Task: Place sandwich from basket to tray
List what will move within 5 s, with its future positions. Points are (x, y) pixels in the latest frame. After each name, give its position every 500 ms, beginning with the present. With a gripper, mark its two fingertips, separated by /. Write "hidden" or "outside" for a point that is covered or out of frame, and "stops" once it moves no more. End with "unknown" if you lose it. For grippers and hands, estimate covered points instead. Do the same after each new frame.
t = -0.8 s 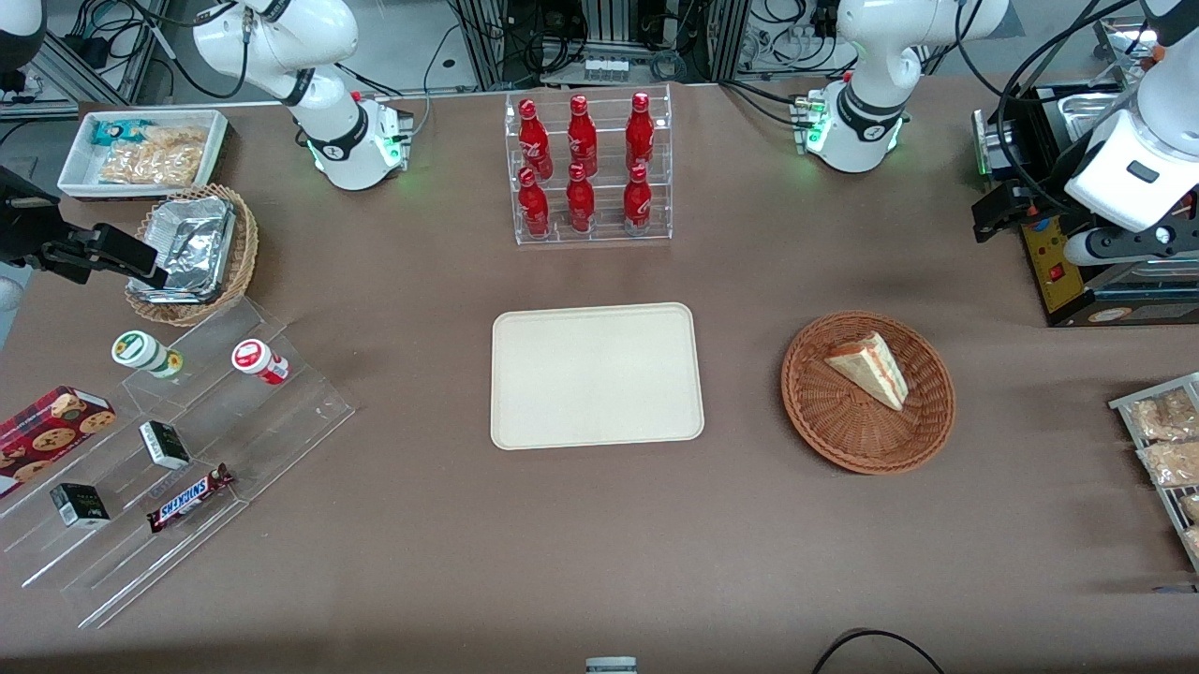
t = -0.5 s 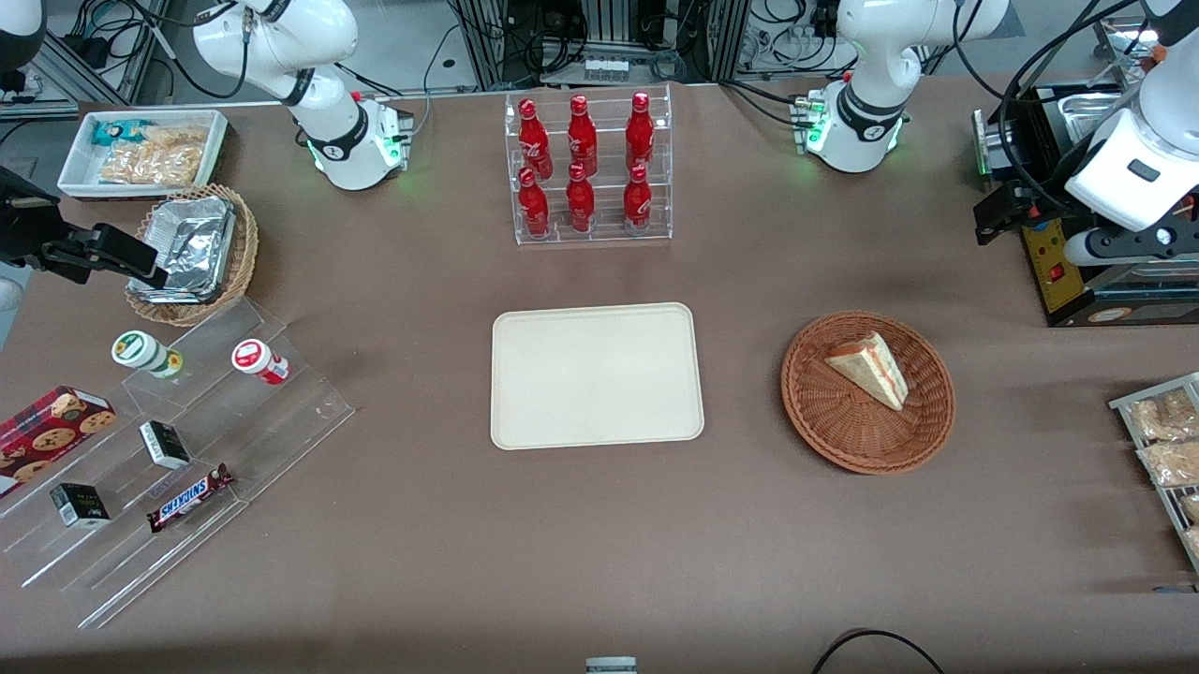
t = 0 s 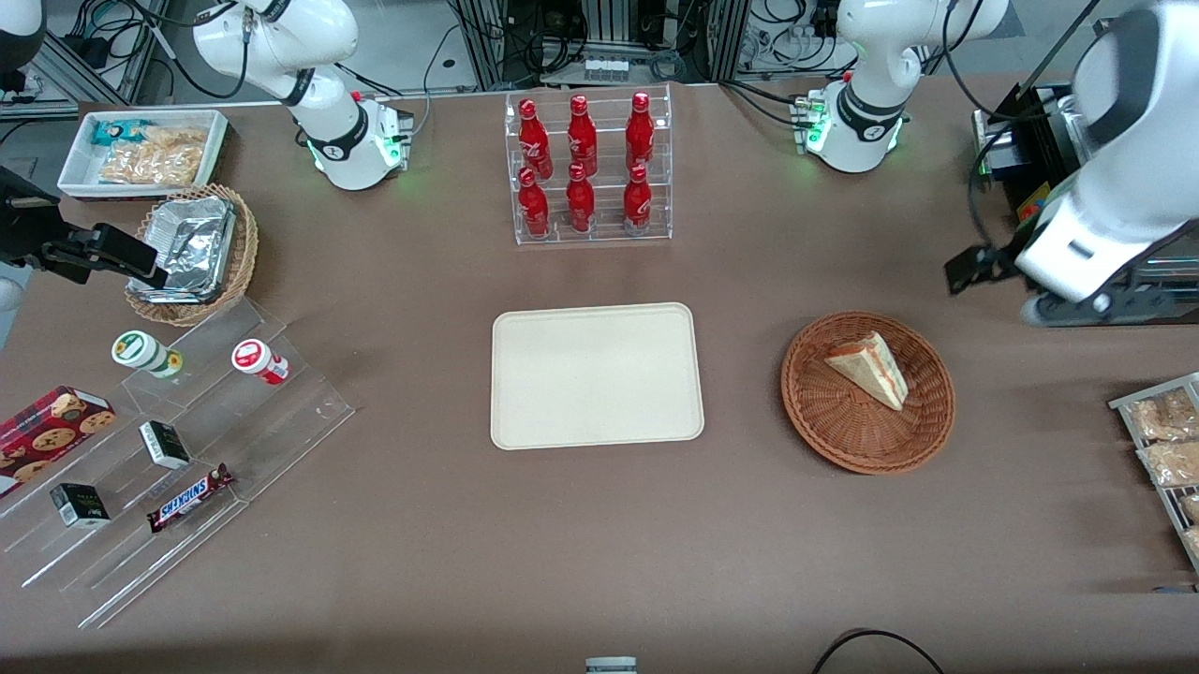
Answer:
triangular sandwich: (869, 369) (869, 369) (869, 369) (869, 369) (865, 369) (788, 373) (710, 377) (627, 369) (595, 366) stops
gripper: (952, 290)/(1022, 285) (912, 334)/(960, 309) (886, 357)/(919, 321) (865, 373)/(896, 338) (860, 372)/(878, 351) (891, 356)/(899, 349) (722, 345)/(731, 342) (608, 340)/(616, 340) (586, 345)/(594, 345) (592, 349)/(602, 349) (570, 359)/(614, 357)

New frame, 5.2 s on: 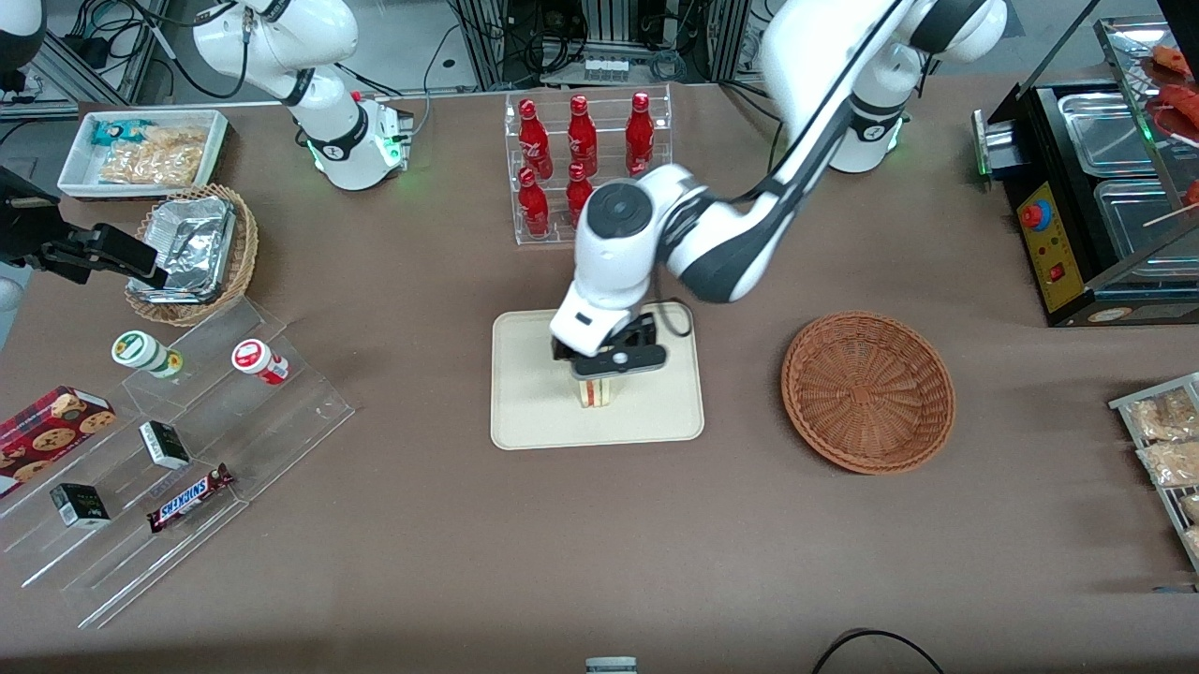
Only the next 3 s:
gripper: (576, 365)/(631, 356) (753, 378)/(803, 336) (910, 304)/(974, 267) (961, 209)/(1039, 187) (984, 208)/(1062, 193) (1005, 244)/(1086, 233) (1006, 218)/(1086, 205)

